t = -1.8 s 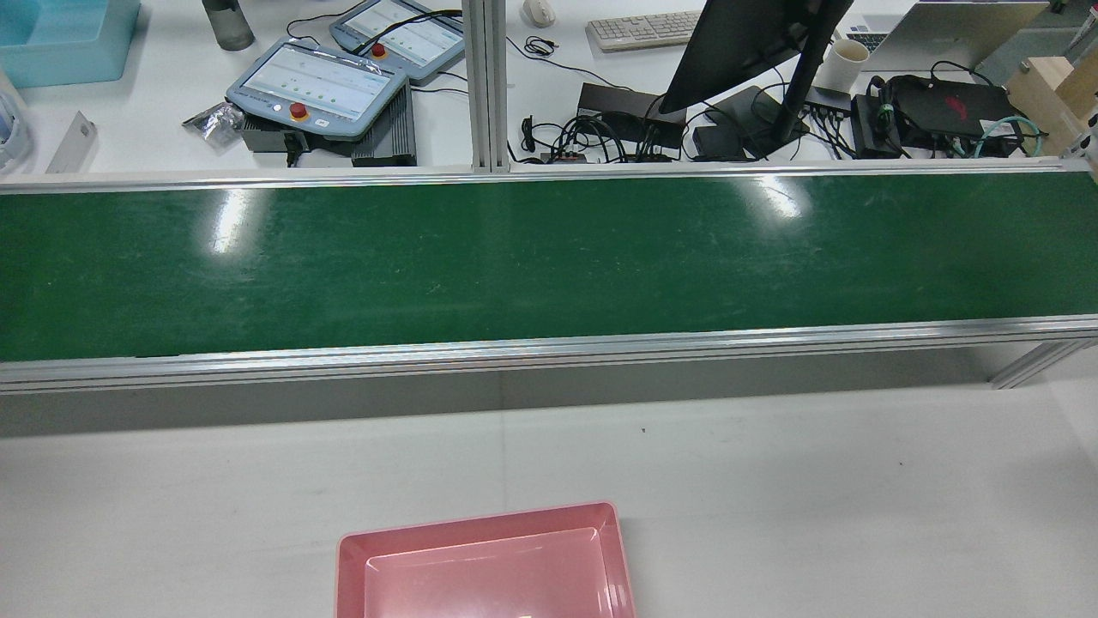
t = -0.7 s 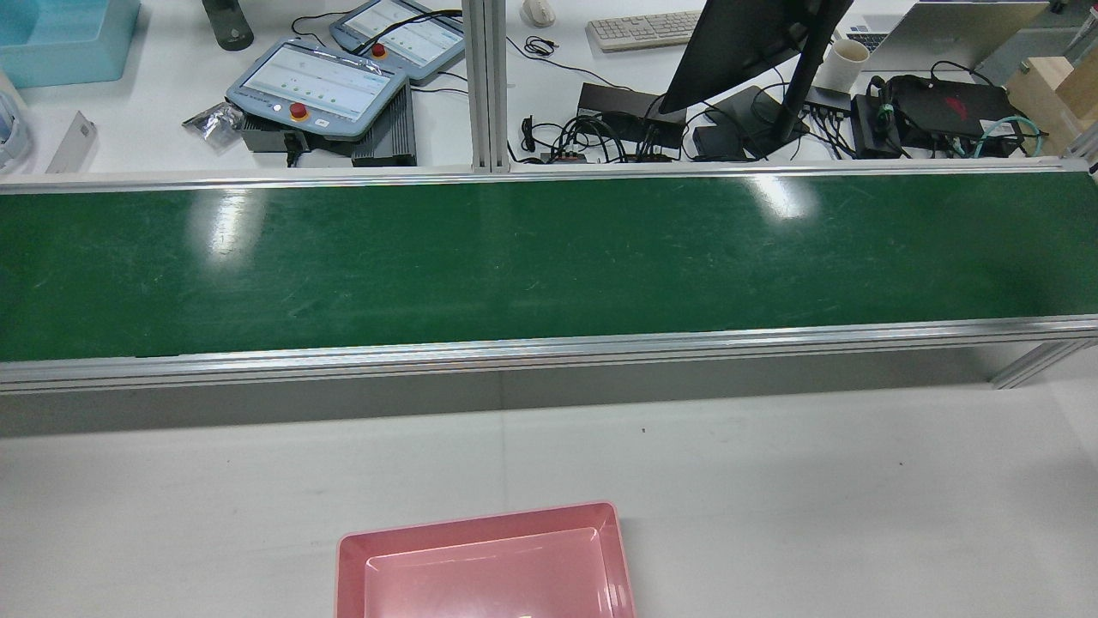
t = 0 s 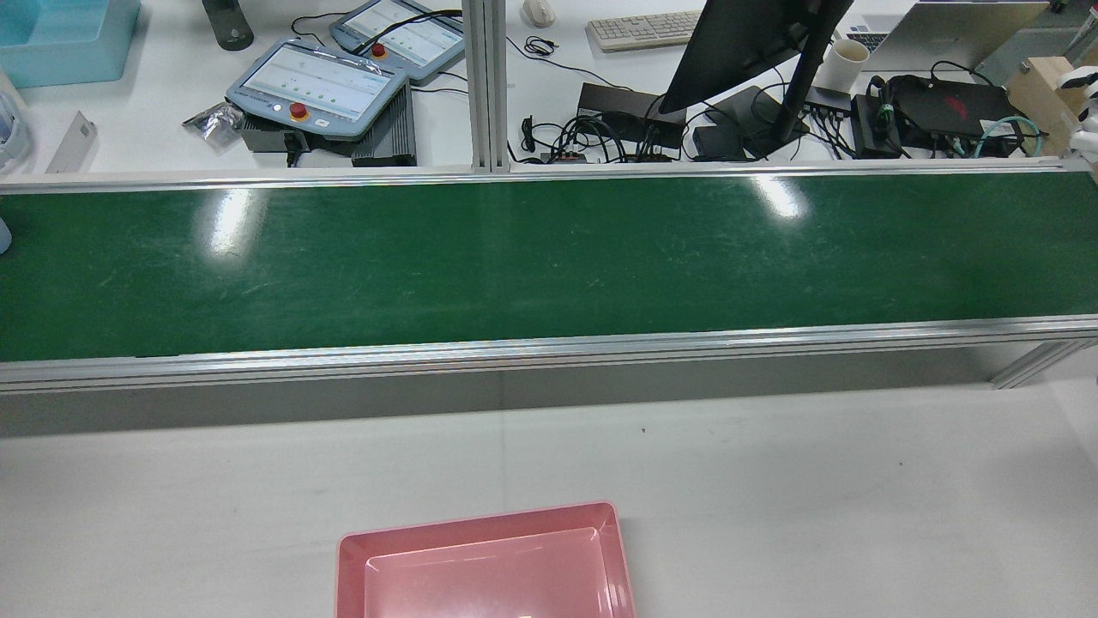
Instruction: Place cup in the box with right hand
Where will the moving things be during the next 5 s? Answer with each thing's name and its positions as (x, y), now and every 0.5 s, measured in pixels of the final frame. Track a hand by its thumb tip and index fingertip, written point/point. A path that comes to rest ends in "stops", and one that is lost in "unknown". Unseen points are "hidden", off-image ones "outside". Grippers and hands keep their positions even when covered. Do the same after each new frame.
light blue plastic cup: (2, 233) (21, 214) (59, 209) (102, 207) (152, 204) (201, 203) (252, 201) (303, 200) (352, 199) (402, 198) (450, 197)
white and black robot hand: (1076, 137)/(1059, 81) (1071, 149)/(1078, 91) (1065, 158)/(1070, 97) (1054, 162)/(1050, 98) (1022, 144)/(994, 80) (985, 148)/(959, 64) (968, 148)/(934, 67) (958, 153)/(922, 73) (956, 166)/(927, 83) (953, 179)/(931, 92) (949, 182)/(931, 98)

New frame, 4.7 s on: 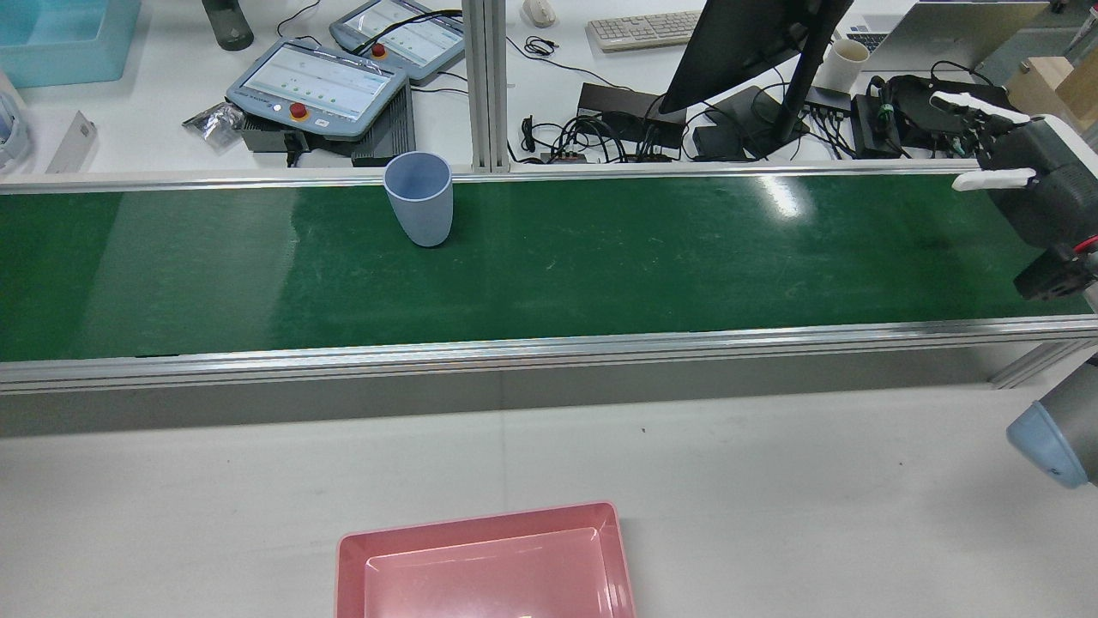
light blue plastic cup: (420, 197) (468, 196) (515, 195) (564, 193) (610, 192) (656, 191) (703, 190) (749, 189) (794, 189) (839, 187) (881, 187)
white and black robot hand: (952, 184)/(933, 96) (947, 181)/(930, 99) (941, 178)/(926, 102) (938, 179)/(921, 106) (930, 198)/(905, 118) (925, 208)/(895, 125) (926, 210)/(892, 127) (925, 212)/(889, 130) (921, 213)/(886, 133) (908, 211)/(884, 135) (910, 215)/(881, 139)

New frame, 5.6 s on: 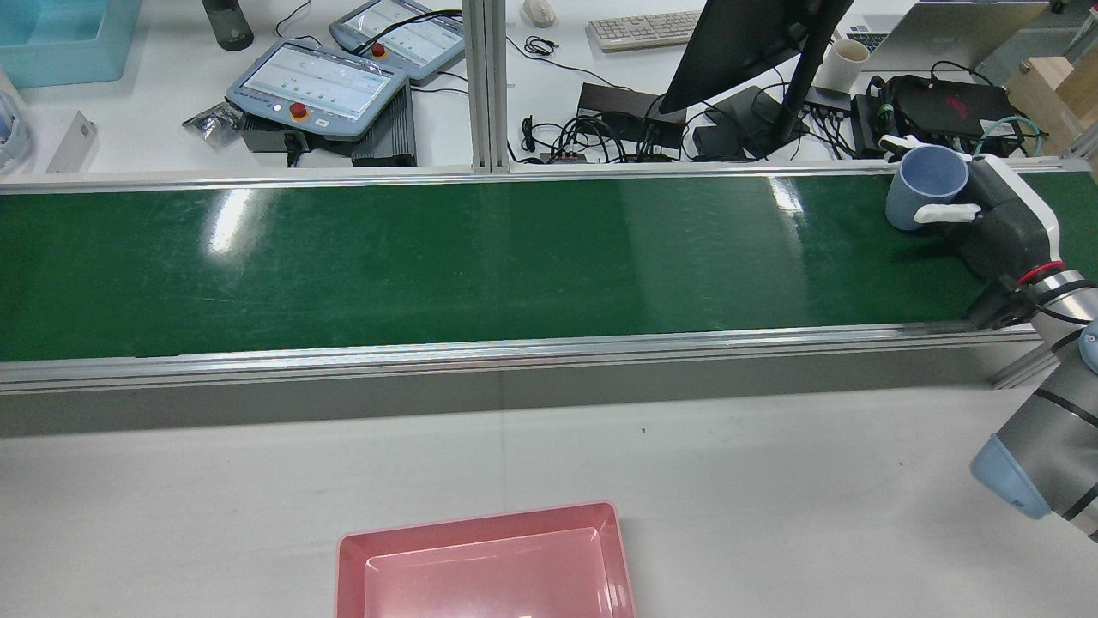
light blue plastic cup: (926, 185) (925, 185) (893, 163) (819, 128) (710, 224) (576, 435) (544, 535) (553, 578) hidden hidden hidden
white and black robot hand: (914, 216)/(882, 141) (889, 203)/(881, 180) (857, 189)/(849, 178) (787, 169)/(773, 157) (688, 280)/(664, 250) (566, 495)/(521, 437) (531, 573)/(478, 501) (532, 577)/(468, 484) (599, 570)/(484, 444) (675, 415)/(565, 297) (865, 192)/(813, 90)

